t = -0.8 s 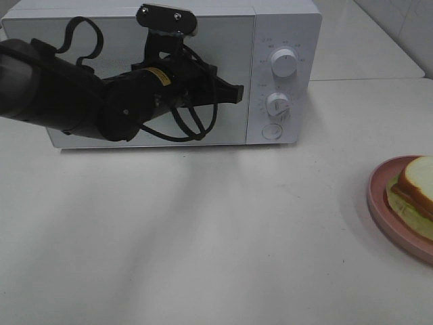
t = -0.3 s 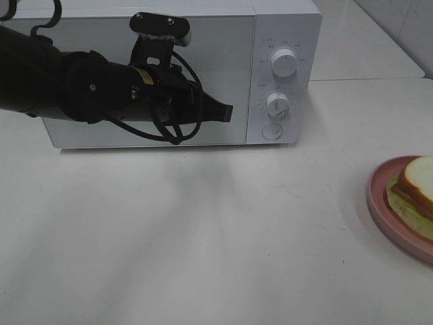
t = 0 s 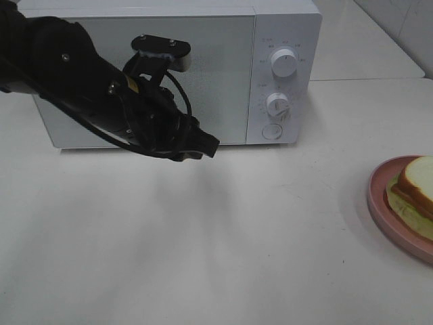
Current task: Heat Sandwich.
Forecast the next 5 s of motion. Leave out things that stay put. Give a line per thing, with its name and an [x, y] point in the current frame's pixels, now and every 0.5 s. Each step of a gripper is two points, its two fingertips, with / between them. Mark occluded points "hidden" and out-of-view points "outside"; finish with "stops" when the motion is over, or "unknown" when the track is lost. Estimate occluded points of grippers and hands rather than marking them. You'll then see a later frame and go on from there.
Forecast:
black robot gripper: [215, 150]/[199, 154] [175, 205]/[142, 198] [89, 194]/[16, 175] outside outside outside outside outside outside outside outside

